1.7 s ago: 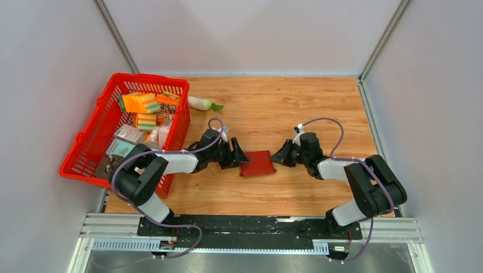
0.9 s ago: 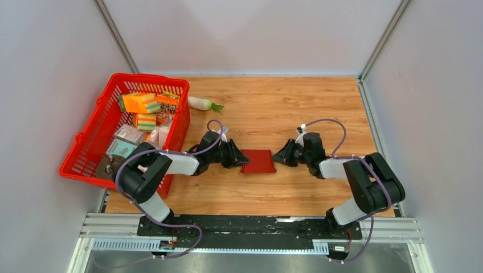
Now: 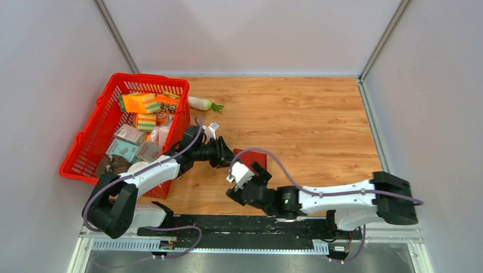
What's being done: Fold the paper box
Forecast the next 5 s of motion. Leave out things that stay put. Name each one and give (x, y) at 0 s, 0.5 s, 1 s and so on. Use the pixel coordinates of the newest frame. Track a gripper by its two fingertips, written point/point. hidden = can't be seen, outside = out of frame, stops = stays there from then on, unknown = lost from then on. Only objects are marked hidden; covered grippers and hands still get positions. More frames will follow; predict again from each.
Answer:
red paper box: (250, 163) (250, 168) (250, 172) (258, 178) (262, 184) stops
robot's left gripper: (238, 163)/(240, 161) (235, 171)/(237, 168) (233, 169)/(237, 165) (209, 167)/(219, 166) (219, 168)/(226, 168) (228, 164)/(235, 165) (241, 159)/(248, 163) (247, 163)/(252, 167) (252, 162)/(254, 164) stops
robot's right gripper: (238, 187)/(254, 168) (242, 174)/(254, 164) (244, 173)/(250, 167) (258, 171)/(263, 168) (248, 183)/(258, 176) (257, 184)/(264, 179) stops

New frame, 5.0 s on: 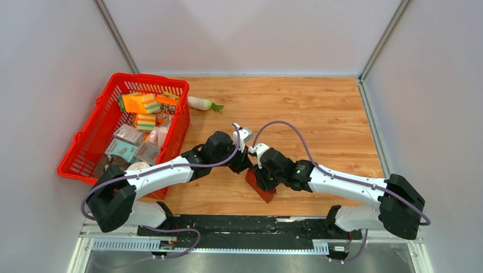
robot's left gripper: (252, 165)/(252, 165) (251, 165)/(251, 165) (248, 169)/(248, 169) (247, 170)/(247, 170) (244, 173)/(246, 174) (242, 171)/(247, 176) (247, 172)/(251, 176) (250, 177)/(253, 180) (251, 177)/(254, 181) (254, 180)/(256, 182) (245, 167)/(250, 173)
robot's right gripper: (258, 184)/(262, 181) (258, 184)/(261, 181) (257, 184)/(263, 179) (255, 186)/(268, 176) (262, 190)/(278, 182) (263, 193)/(280, 186) (269, 194)/(280, 189) (271, 199)/(280, 196) (276, 201)/(281, 200) (276, 199)/(278, 198) (271, 197)/(284, 193)

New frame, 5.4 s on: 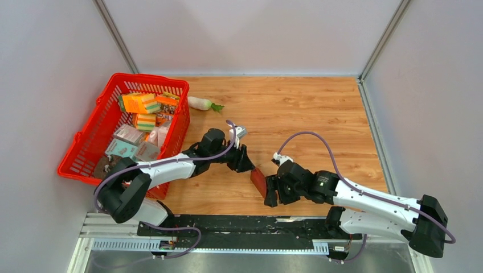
red paper box: (262, 185) (263, 185) (263, 185) (263, 186) (260, 181) (258, 179) (258, 179) (257, 175) (254, 166) stops
robot's left gripper: (250, 163)/(255, 167) (248, 172)/(252, 175) (241, 158)/(244, 159) (245, 164)/(246, 165) (238, 164)/(239, 165) (228, 164)/(234, 166) (235, 153)/(237, 154) (241, 156)/(244, 157) (235, 155)/(238, 155) (230, 158)/(236, 160) (236, 163)/(240, 164)
robot's right gripper: (266, 203)/(279, 199) (262, 189)/(276, 187) (281, 186)/(294, 186) (279, 211)/(280, 211) (270, 199)/(270, 199) (266, 169)/(271, 170) (275, 203)/(277, 203) (255, 198)/(255, 198) (263, 178)/(263, 178) (272, 176)/(280, 179) (273, 162)/(282, 161)

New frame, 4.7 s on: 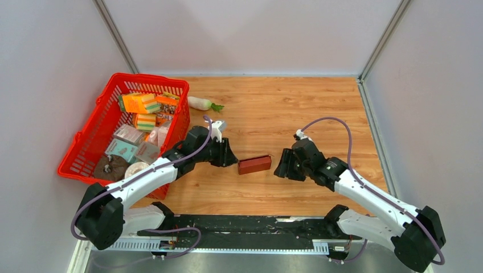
robot's right gripper: (275, 173)/(286, 174) (271, 158)/(279, 156) (267, 155)/(273, 152) (270, 155)/(275, 152) (269, 156)/(272, 154) (271, 154)/(272, 153) (271, 153)/(272, 153) (271, 154)/(271, 154) (272, 156)/(272, 156) (273, 159)/(273, 159) (272, 161)/(272, 161)

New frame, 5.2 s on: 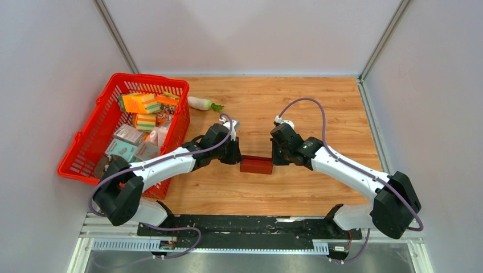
red paper box: (257, 164) (257, 165) (256, 166) (254, 167) (251, 168) stops
robot's left gripper: (242, 159)/(242, 160) (242, 159)/(242, 159) (242, 159)/(242, 159) (240, 159)/(243, 160) (233, 159)/(239, 160) (233, 163)/(237, 163) (235, 163)/(236, 163) (228, 160)/(237, 160) (230, 161)/(236, 161) (232, 165)/(236, 165) (233, 166)/(234, 166)
robot's right gripper: (272, 161)/(272, 161) (272, 162)/(272, 162) (272, 162)/(272, 162) (272, 165)/(272, 165) (267, 164)/(267, 164) (267, 164)/(267, 164) (267, 164)/(267, 164) (265, 166)/(265, 166) (265, 166)/(265, 166) (265, 166)/(265, 166) (263, 170)/(268, 168)

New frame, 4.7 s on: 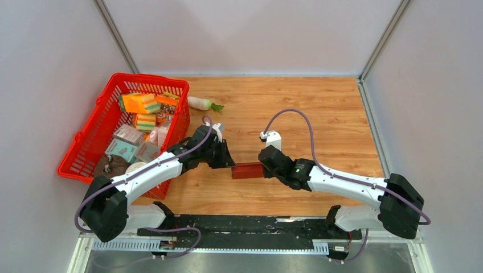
red paper box: (248, 170) (250, 170) (251, 170) (249, 170) (248, 170) (248, 169) (250, 168) (251, 172) (251, 174) (253, 160) (258, 124)
robot's left gripper: (232, 165)/(234, 165) (234, 166)/(235, 166) (234, 165)/(235, 165) (233, 165)/(236, 165) (227, 166)/(233, 166) (234, 171)/(234, 171) (235, 172)/(235, 172) (227, 176)/(231, 176) (224, 176)/(236, 176) (239, 165)/(245, 164) (246, 121)/(250, 120)
robot's right gripper: (265, 166)/(265, 166) (263, 168)/(272, 166) (264, 161)/(270, 161) (262, 164)/(267, 164) (262, 163)/(265, 163) (262, 162)/(264, 162) (263, 161)/(265, 161) (268, 175)/(275, 175) (267, 180)/(279, 181) (263, 162)/(267, 163) (268, 121)/(272, 123)

